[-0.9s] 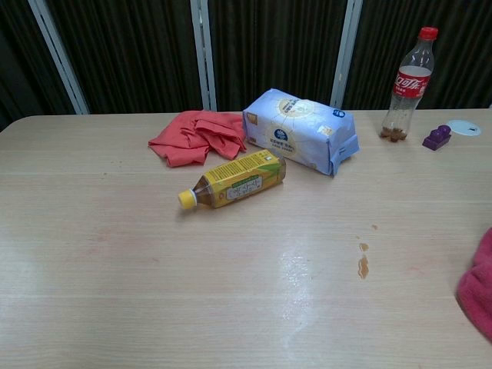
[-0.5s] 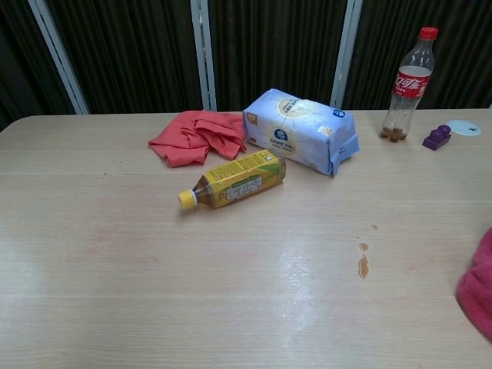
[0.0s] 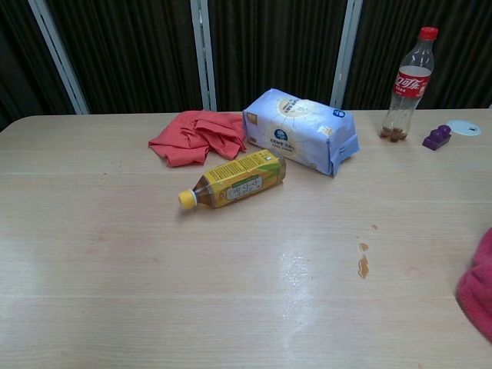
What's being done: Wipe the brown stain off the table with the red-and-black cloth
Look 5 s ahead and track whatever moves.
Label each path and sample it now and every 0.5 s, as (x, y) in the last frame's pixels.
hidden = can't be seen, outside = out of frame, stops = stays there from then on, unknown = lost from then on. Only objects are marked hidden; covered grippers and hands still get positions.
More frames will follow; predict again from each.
red-and-black cloth: (488, 284) (488, 284) (488, 284) (488, 284) (490, 278) (490, 277) (457, 270) (365, 278) (357, 264) (424, 231) (444, 222)
robot's right hand: outside outside outside outside outside outside (475, 251) (362, 255) (355, 240) (462, 194) (470, 199)

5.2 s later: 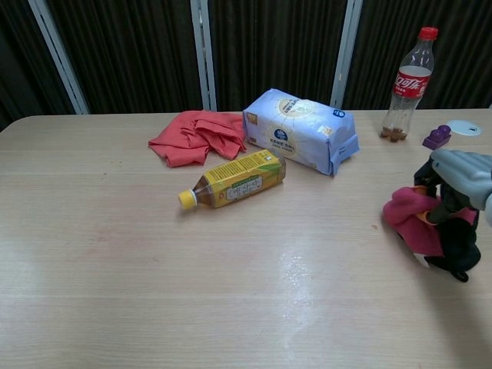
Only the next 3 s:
red-and-black cloth: (432, 229) (364, 240) (379, 229) (436, 211) (454, 205) (454, 220) (454, 220)
robot's right hand: (432, 208) (352, 223) (392, 220) outside outside outside outside

